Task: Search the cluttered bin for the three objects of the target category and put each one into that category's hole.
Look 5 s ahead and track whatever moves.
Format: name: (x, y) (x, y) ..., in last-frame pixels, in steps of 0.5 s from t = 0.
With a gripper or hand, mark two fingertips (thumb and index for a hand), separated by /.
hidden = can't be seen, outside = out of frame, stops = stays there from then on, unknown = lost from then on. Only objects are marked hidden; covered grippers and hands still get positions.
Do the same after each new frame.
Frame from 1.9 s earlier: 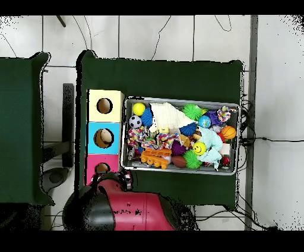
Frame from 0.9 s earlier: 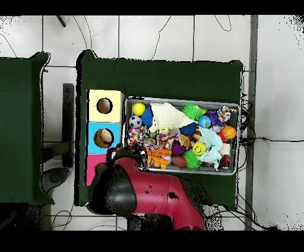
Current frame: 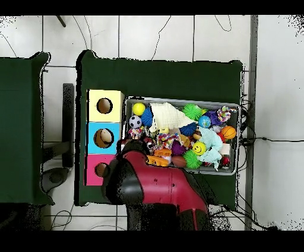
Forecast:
gripper: (134, 134)/(146, 133) (137, 134)/(148, 133) (149, 136)/(160, 134) (155, 138)/(165, 136) (149, 143)/(159, 140) (148, 149)/(157, 146) (152, 154)/(161, 151) (157, 155)/(165, 153) (156, 150)/(165, 148) (155, 147)/(164, 145) (152, 151)/(161, 148)

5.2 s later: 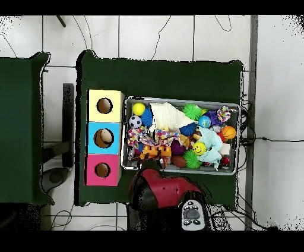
gripper: (151, 153)/(160, 150) (152, 154)/(161, 152) (154, 149)/(162, 147) (152, 142)/(161, 140) (148, 140)/(157, 138) (149, 144)/(158, 141) (154, 145)/(163, 142) (157, 144)/(166, 142) (157, 143)/(166, 141) (152, 140)/(161, 138) (147, 140)/(156, 138)

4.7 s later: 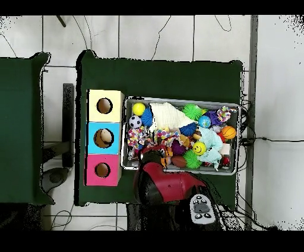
human hand: outside outside outside outside outside outside outside outside (0, 68)/(1, 72) (0, 81)/(1, 87) (0, 91)/(1, 97)
gripper: (150, 140)/(159, 137) (146, 140)/(155, 137) (146, 140)/(155, 137) (145, 139)/(154, 135) (145, 135)/(154, 132) (150, 138)/(158, 134) (158, 138)/(167, 135) (164, 137)/(164, 137) (165, 137)/(165, 137) (168, 134)/(168, 134) (163, 134)/(163, 134)

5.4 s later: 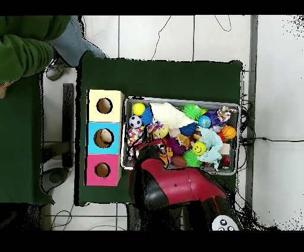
multicolored polka-dot cloth: (154, 133) (143, 133) (133, 132) (121, 133) (109, 135) (101, 137) (101, 135) (102, 130) (101, 124) (105, 120) (108, 115)
gripper: (151, 133)/(151, 133) (137, 135)/(137, 135) (126, 136)/(126, 136) (117, 136)/(117, 136) (104, 139)/(104, 139) (92, 143)/(92, 143) (95, 140)/(95, 140) (94, 136)/(94, 136) (94, 126)/(94, 126) (96, 125)/(96, 125) (100, 118)/(100, 118)

